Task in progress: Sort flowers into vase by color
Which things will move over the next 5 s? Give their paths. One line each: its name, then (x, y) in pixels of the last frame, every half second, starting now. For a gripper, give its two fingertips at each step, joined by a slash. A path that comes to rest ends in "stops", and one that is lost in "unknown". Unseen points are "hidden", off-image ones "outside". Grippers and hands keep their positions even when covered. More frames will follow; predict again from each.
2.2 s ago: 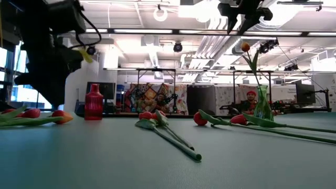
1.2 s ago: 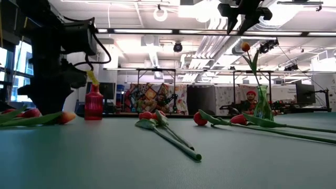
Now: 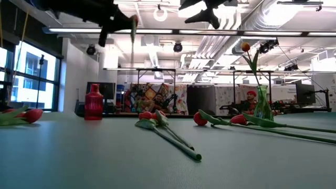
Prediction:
orange tulip: (133, 35) (149, 26) (161, 20) (171, 16) (171, 17) (171, 18) (185, 20) (217, 24) (245, 29) (252, 34) (256, 41)
robot's left gripper: (137, 27)/(137, 27) (152, 12)/(152, 12) (168, 9)/(168, 9) outside outside outside outside (166, 12)/(165, 3) (166, 21)/(166, 14) (166, 27)/(166, 20) (165, 28)/(166, 22)
robot's right gripper: (180, 11)/(185, 22) (169, 9)/(173, 21) (167, 13)/(171, 25) (172, 14)/(173, 21) (170, 14)/(171, 16) (168, 6)/(169, 15) (168, 9)/(168, 10) (190, 21)/(190, 21) (243, 23)/(243, 23) (249, 26)/(249, 26) (254, 36)/(254, 36)

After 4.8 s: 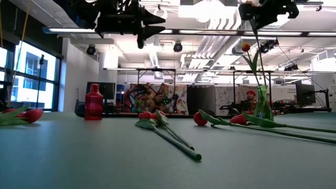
orange tulip: (256, 35) (256, 53) (256, 62) stops
orange tulip: (246, 127) (246, 127) (246, 127) (246, 127) (246, 127) (246, 127) (246, 127) (247, 127) (249, 127) (248, 85) (246, 44)
robot's left gripper: (165, 28)/(166, 22) (165, 28)/(166, 22) (165, 30)/(165, 24) (163, 44)/(163, 38) (159, 57)/(160, 51) (158, 58)/(160, 52) (157, 59)/(159, 53) (157, 60)/(158, 54) (154, 64)/(156, 59) (152, 68)/(154, 62) (152, 68)/(154, 62)
robot's right gripper: (254, 29)/(254, 29) (253, 42)/(255, 42) (248, 37)/(260, 39) (228, 22)/(237, 28) (203, 52)/(212, 59) (210, 86)/(217, 90) (209, 117)/(217, 118) (208, 120)/(212, 120) (213, 126)/(215, 126) (206, 78)/(206, 78) (227, 28)/(227, 28)

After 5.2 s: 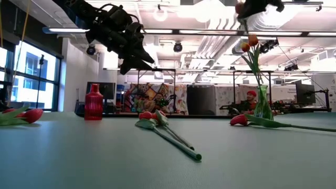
orange tulip: (256, 64) (256, 64) (256, 64) (257, 64) (259, 65) (260, 66) (262, 67) stops
orange tulip: (246, 27) (261, 35) (243, 34) (243, 45) (242, 53) (241, 56) (244, 58) (247, 58) (245, 59) stops
robot's left gripper: (151, 69)/(153, 63) (151, 70)/(153, 65) (153, 68)/(155, 63) (152, 69)/(155, 63) (152, 69)/(155, 64) (152, 69)/(155, 64) (152, 69)/(154, 64) (151, 70)/(154, 65) (151, 70)/(154, 65) (158, 60)/(160, 55) (181, 37)/(183, 30)
robot's right gripper: (239, 19)/(239, 19) (249, 16)/(249, 16) (231, 19)/(231, 19) (231, 25)/(231, 25) (224, 35)/(224, 35) (224, 35)/(224, 35) (233, 42)/(233, 42) (235, 43)/(241, 42) (248, 43)/(254, 43) (256, 29)/(263, 30) (248, 13)/(252, 19)

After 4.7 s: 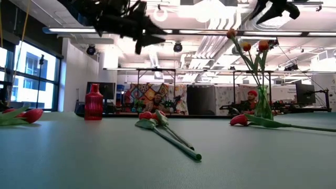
robot's left gripper: (166, 41)/(167, 35) (192, 34)/(195, 27) (212, 30)/(216, 23) (220, 35)/(223, 29) (224, 33)/(227, 29) (236, 25)/(238, 21) (233, 15)/(234, 10) (224, 19)/(225, 16) (209, 29)/(210, 26) (206, 34)/(207, 31) (202, 36)/(203, 33)
robot's right gripper: (250, 21)/(256, 24) (253, 17)/(258, 23) (261, 24)/(266, 29) (263, 23)/(267, 27) (263, 23)/(265, 26) (262, 22)/(264, 24) (258, 25)/(259, 27) (253, 40)/(255, 41) (245, 51)/(248, 52) (241, 60)/(244, 60) (248, 60)/(250, 60)

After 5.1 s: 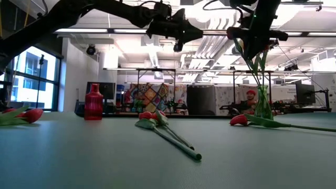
orange tulip: (245, 59) (246, 59) (254, 61) (257, 59) stops
robot's left gripper: (202, 36)/(202, 33) (202, 36)/(202, 33) (202, 37)/(203, 34) (199, 43)/(200, 40) (199, 46)/(200, 43) (203, 43)/(204, 40) (204, 43)/(205, 40) (204, 42)/(205, 39) (204, 42)/(205, 39) (205, 40)/(206, 37) (205, 43)/(206, 40)
robot's right gripper: (246, 60)/(249, 61) (229, 67)/(232, 67) (251, 65)/(254, 65) (245, 61)/(248, 60) (248, 25)/(251, 25) (254, 29)/(257, 28) (258, 39)/(261, 39) (248, 25)/(251, 25) (253, 36)/(255, 36) (249, 24)/(251, 24) (248, 39)/(250, 39)

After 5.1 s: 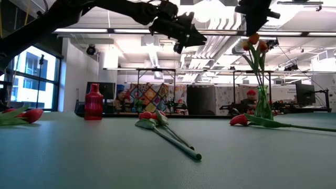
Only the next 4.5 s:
orange tulip: (168, 128) (168, 128) (168, 128) (168, 128) (168, 128) (168, 129) (177, 129) (163, 129) (198, 76) (209, 39)
red tulip: (162, 134) (162, 134) (162, 134) (162, 134) (162, 134) (162, 134) (162, 134) (112, 130) (100, 129) (100, 129)
robot's left gripper: (205, 43)/(206, 40) (186, 48)/(188, 46) (161, 50)/(164, 48) (170, 72)/(176, 67) (169, 97)/(178, 93) (157, 114)/(166, 112) (167, 119)/(173, 117) (177, 125)/(178, 124) (202, 70)/(202, 70) (203, 9)/(203, 9)
robot's right gripper: (248, 37)/(250, 38) (248, 15)/(250, 16) (239, 9)/(241, 12) (231, 12)/(233, 15) (231, 12)/(232, 14) (233, 14)/(235, 16) (233, 14)/(235, 16) (234, 14)/(235, 16) (233, 13)/(235, 15) outside

